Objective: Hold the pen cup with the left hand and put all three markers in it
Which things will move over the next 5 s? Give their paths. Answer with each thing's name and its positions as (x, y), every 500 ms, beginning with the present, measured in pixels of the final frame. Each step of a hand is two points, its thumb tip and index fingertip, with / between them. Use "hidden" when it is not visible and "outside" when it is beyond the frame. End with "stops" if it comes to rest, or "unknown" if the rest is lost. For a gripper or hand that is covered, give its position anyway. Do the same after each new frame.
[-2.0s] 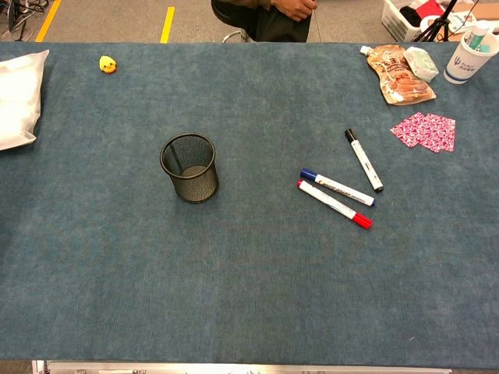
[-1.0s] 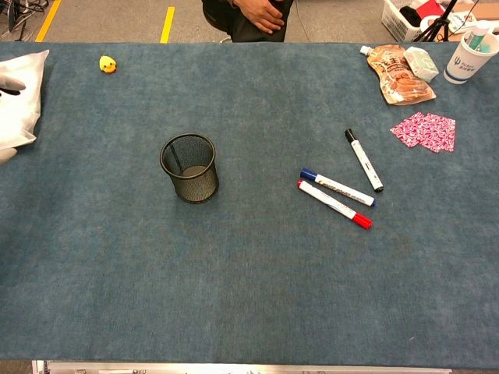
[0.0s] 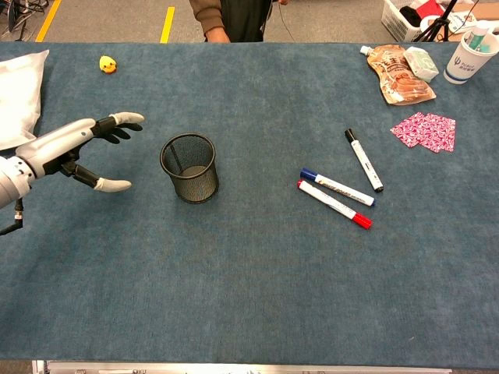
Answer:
black mesh pen cup: (189, 168) (189, 168) (189, 168) (191, 169) (195, 167) (187, 157) (165, 137) (146, 136) (139, 137) (137, 138) (135, 139)
left robot hand: (129, 185)/(143, 118) (156, 188)/(170, 125) (177, 185)/(189, 129) (187, 189)/(197, 132) (195, 187)/(203, 134) (186, 182)/(190, 125) (164, 163)/(165, 101) (146, 164)/(147, 98) (139, 165)/(139, 98) (137, 163)/(135, 98) (135, 163)/(132, 99)
right robot hand: outside outside outside outside outside outside (483, 125)/(459, 84) (425, 158)/(400, 136) (403, 177)/(376, 160) (388, 182)/(362, 164) (378, 181)/(355, 165)
person's hand: (229, 44)/(225, 50) (235, 43)/(230, 50) (237, 42)/(232, 50) (260, 40)/(247, 45) (258, 40)/(253, 47) (259, 41)/(252, 48) (258, 42)/(251, 49) (262, 43)/(255, 51) (274, 43)/(266, 51) (279, 41)/(272, 50) (280, 41)/(272, 50)

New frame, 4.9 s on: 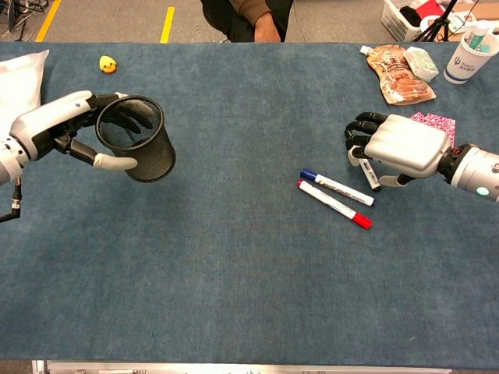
black mesh pen cup: (136, 139) (132, 138) (131, 137) (131, 134) (142, 133) (160, 129) (174, 127) (181, 127) (171, 123) (154, 121) (151, 124)
black-capped marker: (363, 161) (359, 161) (373, 161) (376, 156) (366, 133) (292, 92) (214, 70) (178, 86) (179, 121) (159, 122) (157, 126)
left robot hand: (136, 163)/(133, 99) (132, 162)/(129, 98) (131, 161)/(127, 98) (132, 157)/(126, 94) (142, 155)/(138, 92) (160, 152)/(158, 88) (175, 149)/(173, 86) (182, 149)/(179, 85) (172, 145)/(169, 81) (155, 144)/(152, 79) (153, 147)/(150, 82)
right robot hand: (380, 180)/(356, 164) (371, 183)/(354, 172) (371, 184)/(362, 174) (370, 181)/(364, 171) (361, 153)/(356, 141) (289, 99)/(288, 81) (208, 69)/(211, 52) (166, 75)/(162, 48) (195, 99)/(163, 35) (304, 149)/(282, 123) (345, 184)/(319, 166)
person's hand: (280, 41)/(272, 50) (279, 41)/(271, 50) (277, 42)/(269, 50) (273, 43)/(265, 50) (274, 43)/(266, 51) (267, 43)/(260, 51) (264, 43)/(257, 51) outside outside (263, 45)/(256, 52) (262, 45)/(255, 52)

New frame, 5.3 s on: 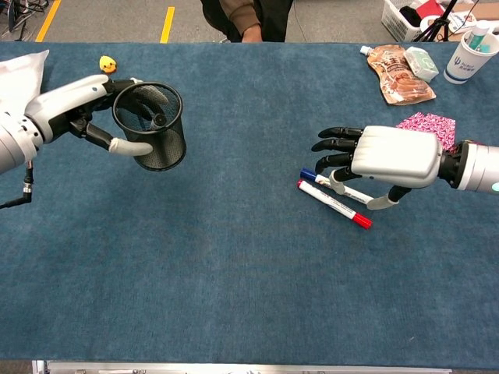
black mesh pen cup: (150, 126) (150, 128) (146, 127) (141, 126) (141, 126) (140, 127) (142, 125) (147, 124) (162, 129) (172, 127) (163, 120)
black-capped marker: (155, 128) (156, 129) (151, 128) (146, 126) (146, 126) (145, 126) (147, 124) (151, 123) (167, 131) (177, 128) (167, 122)
red-capped marker: (334, 204) (334, 204) (332, 204) (327, 206) (329, 208) (331, 209) (317, 174) (290, 124) (231, 66) (179, 65) (165, 96)
blue-capped marker: (338, 187) (338, 187) (338, 187) (342, 182) (342, 175) hidden hidden (351, 164) stops
left robot hand: (151, 149)/(148, 84) (152, 150)/(149, 87) (147, 150)/(144, 86) (143, 148)/(139, 85) (143, 148)/(139, 85) (142, 148)/(138, 85) (143, 146)/(140, 83) (148, 145)/(145, 82) (163, 152)/(162, 88) (174, 149)/(172, 84) (165, 142)/(162, 77)
right robot hand: (369, 206)/(342, 192) (370, 212)/(343, 199) (359, 217)/(329, 208) (346, 217)/(320, 211) (341, 217)/(325, 213) (341, 217)/(327, 213) (324, 184)/(313, 175) (295, 136)/(286, 122) (234, 74)/(227, 57) (182, 67)/(175, 48) (184, 79)/(172, 46)
person's hand: (262, 45)/(255, 52) (264, 44)/(257, 51) (265, 44)/(258, 51) (272, 44)/(265, 51) (280, 44)/(273, 51) (277, 44)/(270, 51) (275, 44)/(268, 51) (274, 44)/(267, 51) (271, 43)/(264, 51) (249, 34)/(240, 44) (223, 7)/(215, 25)

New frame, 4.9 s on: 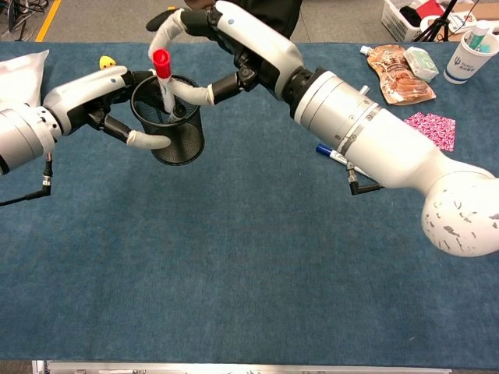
black mesh pen cup: (168, 120) (147, 122) (138, 125) (138, 126) (139, 125) (139, 126) (136, 126) (130, 125) (125, 125) stops
black-capped marker: (173, 121) (149, 128) (140, 130) (140, 131) (140, 129) (141, 130) (138, 130) (131, 129) (127, 128) stops
red-capped marker: (166, 87) (162, 122) (152, 126) (153, 127) (153, 125) (153, 126) (150, 126) (143, 125) (138, 124) stops
blue-capped marker: (351, 164) (351, 164) (351, 164) (351, 164) (351, 164) (351, 164) (349, 167) (343, 179) (338, 190) stops
left robot hand: (169, 142)/(167, 76) (149, 145)/(146, 79) (140, 148)/(136, 82) (140, 149)/(137, 83) (140, 147)/(137, 82) (141, 147)/(138, 83) (138, 147)/(134, 83) (131, 148)/(128, 83) (127, 148)/(123, 82) stops
right robot hand: (170, 85)/(155, 61) (249, 74)/(242, 18) (359, 137)/(342, 110) (381, 163)/(364, 139) (360, 168)/(355, 145) (336, 159)/(343, 143) (323, 163)/(332, 149) (311, 175)/(318, 160) (311, 184)/(311, 168) (319, 184)/(308, 170) (323, 186)/(313, 172)
person's hand: (214, 4)/(207, 19) (248, 14)/(237, 39) (238, 9)/(231, 37) (235, 10)/(228, 34) (239, 10)/(229, 36) (241, 8)/(229, 34) (241, 5)/(229, 33) (242, 3)/(230, 33) (241, 4)/(229, 34) (240, 6)/(228, 35) (240, 9)/(228, 36)

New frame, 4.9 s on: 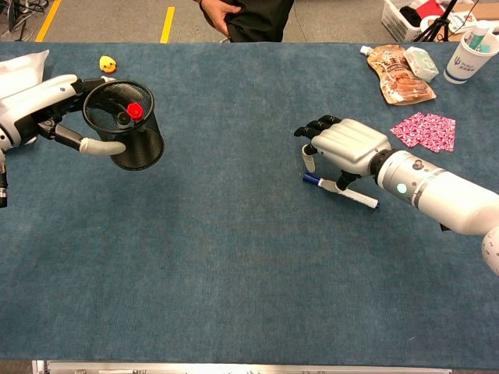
black mesh pen cup: (123, 125) (125, 126) (127, 128) (125, 127) (124, 127) (123, 127) (126, 125) (143, 126) (160, 127) (166, 128) (164, 131)
black-capped marker: (124, 128) (126, 130) (127, 131) (125, 130) (124, 130) (123, 130) (127, 127) (144, 129) (162, 131) (167, 132) (161, 138)
red-capped marker: (136, 124) (138, 126) (139, 127) (137, 126) (136, 126) (135, 126) (139, 123) (155, 125) (173, 127) (178, 129) (173, 135)
blue-capped marker: (341, 191) (348, 192) (347, 193) (346, 192) (347, 188) (343, 181) (317, 150) (235, 78) (143, 48) (138, 84) (145, 122)
left robot hand: (124, 147)/(121, 82) (126, 149)/(123, 83) (128, 149)/(124, 85) (126, 149)/(123, 84) (124, 150)/(121, 85) (124, 150)/(121, 85) (128, 147)/(125, 82) (143, 148)/(141, 82) (161, 150)/(160, 81) (167, 151)/(166, 82) (165, 154)/(164, 87)
right robot hand: (320, 184)/(312, 171) (334, 196)/(320, 173) (340, 199)/(329, 176) (337, 199)/(327, 182) (334, 196)/(327, 186) (332, 191)/(325, 182) (309, 158)/(302, 147) (232, 81)/(226, 65) (138, 49)/(131, 29) (134, 76)/(124, 43) (188, 75)/(173, 0)
person's hand: (240, 9)/(228, 36) (241, 9)/(228, 36) (239, 13)/(228, 39) (230, 39)/(224, 46) (235, 44)/(229, 53) (235, 42)/(228, 50) (235, 38)/(229, 45) (235, 39)/(229, 47) outside outside outside

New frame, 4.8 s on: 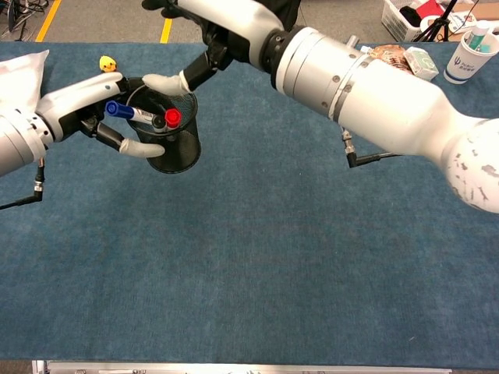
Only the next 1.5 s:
black mesh pen cup: (163, 127) (165, 137) (171, 150) (176, 158)
black-capped marker: (159, 132) (163, 145) (170, 157) (176, 162)
red-capped marker: (171, 130) (175, 141) (183, 154) (187, 156)
blue-capped marker: (143, 117) (148, 129) (157, 144) (172, 154)
left robot hand: (164, 150)/(162, 82) (166, 159)/(167, 96) (171, 172)/(174, 113) (166, 174)/(175, 115)
right robot hand: (144, 79)/(125, 0) (255, 68)/(244, 0) (327, 71)/(316, 0) (361, 78)/(344, 0)
person's hand: outside (238, 41)/(232, 48) (236, 40)/(231, 47) (227, 38)/(221, 44)

